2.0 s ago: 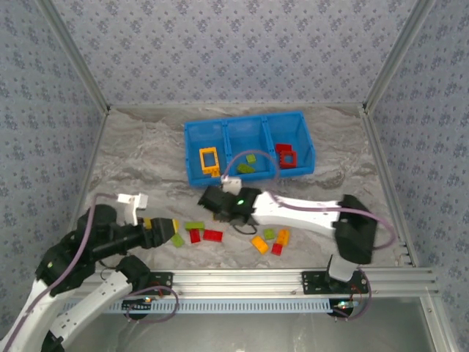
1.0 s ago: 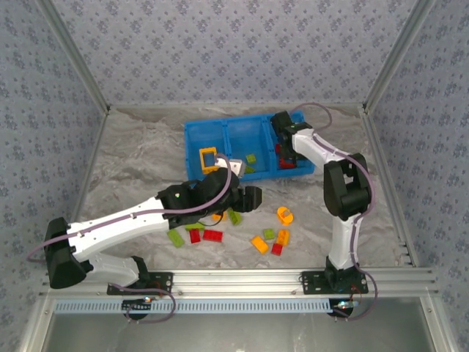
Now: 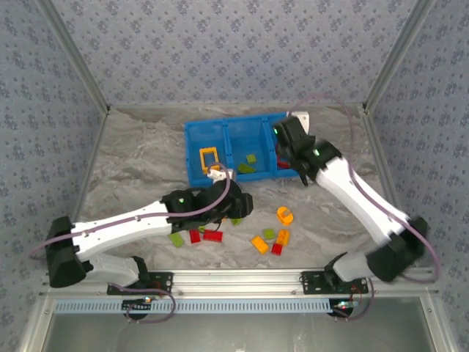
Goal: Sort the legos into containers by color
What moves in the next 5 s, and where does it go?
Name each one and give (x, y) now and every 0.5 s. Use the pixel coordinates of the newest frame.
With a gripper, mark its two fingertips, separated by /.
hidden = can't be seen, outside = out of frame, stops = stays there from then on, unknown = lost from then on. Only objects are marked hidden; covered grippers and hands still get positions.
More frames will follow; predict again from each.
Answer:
orange sloped lego brick: (218, 216) (218, 216) hidden (218, 216) hidden hidden hidden hidden hidden (203, 174) (204, 174)
robot's left gripper: (230, 202)/(248, 201) (211, 209)/(225, 203) (204, 218)/(223, 218) (205, 213)/(224, 214) (209, 216)/(227, 216) (211, 215)/(222, 216) (203, 174)/(215, 173) (197, 167)/(208, 168) (196, 172)/(207, 172) (196, 173)/(211, 174) (194, 154)/(210, 153)
robot's right gripper: (286, 142)/(304, 142) (267, 211)/(281, 205) (263, 211)/(276, 205) (261, 211)/(275, 204) (258, 213)/(270, 206) (257, 213)/(269, 207) (251, 209)/(263, 203) (244, 207)/(256, 200) stops

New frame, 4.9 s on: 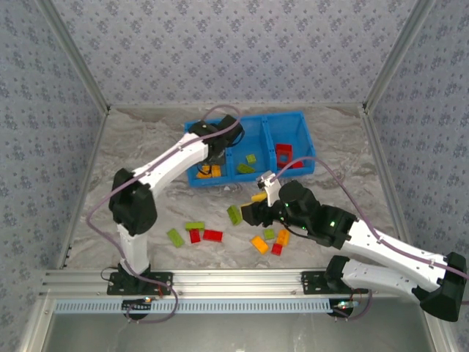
long red lego brick: (213, 235) (213, 235) (213, 235) hidden hidden hidden (230, 205) (295, 156) (296, 157) hidden hidden
robot's left gripper: (195, 158)/(211, 158) (184, 166)/(202, 165) (169, 212)/(183, 215) (158, 228)/(171, 230) (159, 226)/(172, 229) (162, 224)/(175, 226) (215, 198)/(231, 201) (234, 182)/(251, 184) (227, 185)/(244, 186) (197, 201)/(217, 200) (181, 222)/(207, 220)
robot's right gripper: (240, 207)/(252, 199) (240, 215)/(251, 206) (214, 245)/(224, 227) (208, 243)/(215, 228) (209, 241)/(215, 229) (212, 237)/(216, 231) (273, 169)/(281, 167) (295, 148)/(302, 148) (290, 152)/(303, 151) (282, 133)/(298, 133) (242, 232)/(255, 217)

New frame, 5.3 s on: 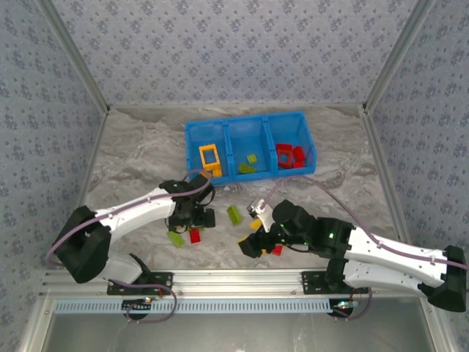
long green lego brick: (194, 226) (194, 226) (197, 210) hidden hidden hidden (241, 160) stops
robot's left gripper: (182, 227)/(208, 224) (186, 227)/(205, 225) (191, 210)/(207, 209) (231, 159)/(248, 160) (242, 137)/(256, 143) (236, 142)/(247, 152) (238, 147)/(249, 160) (236, 144)/(247, 156) (201, 153)/(216, 158) (147, 213)/(159, 214) (145, 225)/(156, 225)
robot's right gripper: (239, 242)/(251, 227) (230, 248)/(242, 232) (234, 237)/(248, 223) (251, 188)/(272, 179) (266, 179)/(288, 172) (270, 182)/(291, 176) (271, 183)/(293, 178) (270, 187)/(288, 181) (232, 220)/(248, 210) (192, 235)/(211, 229) (192, 238)/(209, 233)

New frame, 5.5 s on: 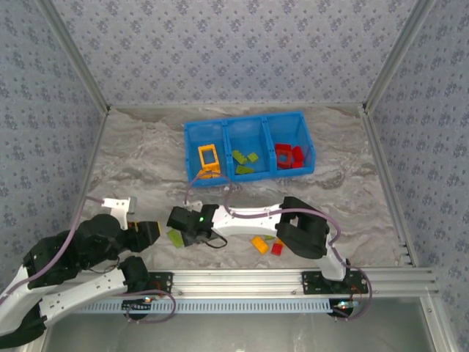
robot's left gripper: (148, 224)/(160, 225) (149, 224)/(161, 225) (151, 225)/(163, 225) (176, 217)/(189, 217) (236, 192)/(249, 194) (248, 191)/(260, 193) (249, 192)/(262, 194) (248, 203)/(263, 202) (273, 219)/(293, 211) (276, 222)/(291, 215) (270, 213)/(278, 210)
robot's right gripper: (191, 236)/(207, 231) (185, 235)/(202, 230) (191, 235)/(202, 232) (218, 217)/(227, 215) (296, 168)/(304, 170) (293, 154)/(300, 155) (289, 155)/(303, 156) (296, 158)/(312, 159) (315, 204)/(329, 202) (313, 209)/(327, 208) (305, 214)/(317, 210)

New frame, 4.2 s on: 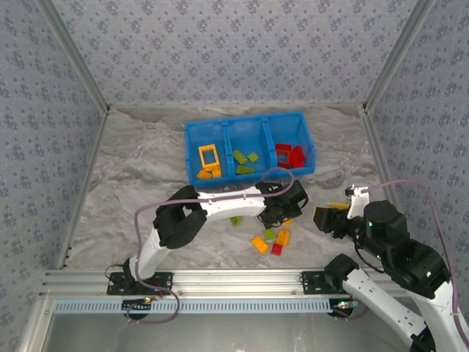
round orange lego piece: (285, 216) hidden hidden hidden hidden hidden hidden hidden (199, 166) stops
robot's left gripper: (273, 222)/(292, 213) (279, 220)/(289, 215) (254, 193)/(263, 190) (201, 166)/(209, 164) (200, 159)/(208, 159) (200, 158)/(208, 158) (195, 161)/(205, 161) (196, 153)/(210, 153) (191, 170)/(210, 169) (206, 226)/(219, 229) (214, 227)/(227, 230)
robot's right gripper: (314, 207)/(329, 206) (311, 211)/(325, 210) (296, 213)/(306, 207) (246, 217)/(256, 208) (242, 212)/(253, 202) (244, 214)/(256, 205) (246, 215)/(257, 206) (247, 216)/(259, 207) (258, 219)/(271, 211) (269, 247)/(283, 242) (274, 253)/(290, 255)

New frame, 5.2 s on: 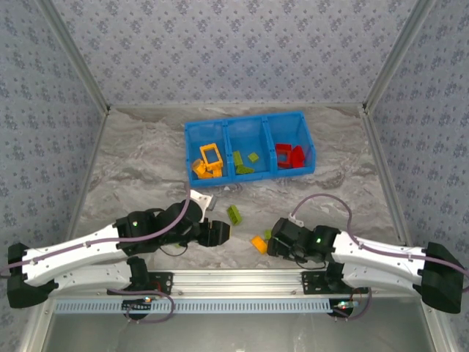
robot's left gripper: (215, 227)/(229, 230) (216, 226)/(229, 229) (216, 226)/(229, 229) (224, 214)/(237, 217) (246, 201)/(259, 203) (248, 198)/(262, 199) (225, 206)/(240, 205) (154, 241)/(170, 231) (160, 245)/(177, 235) (170, 242)/(183, 233) (174, 239)/(180, 235)
robot's right gripper: (272, 249)/(288, 253) (270, 248)/(285, 252) (275, 248)/(283, 251) (275, 208)/(282, 209) (289, 141)/(295, 142) (282, 138)/(290, 140) (280, 117)/(294, 120) (243, 215)/(255, 205) (224, 260)/(233, 245) (221, 256)/(231, 241) (222, 253)/(231, 239)

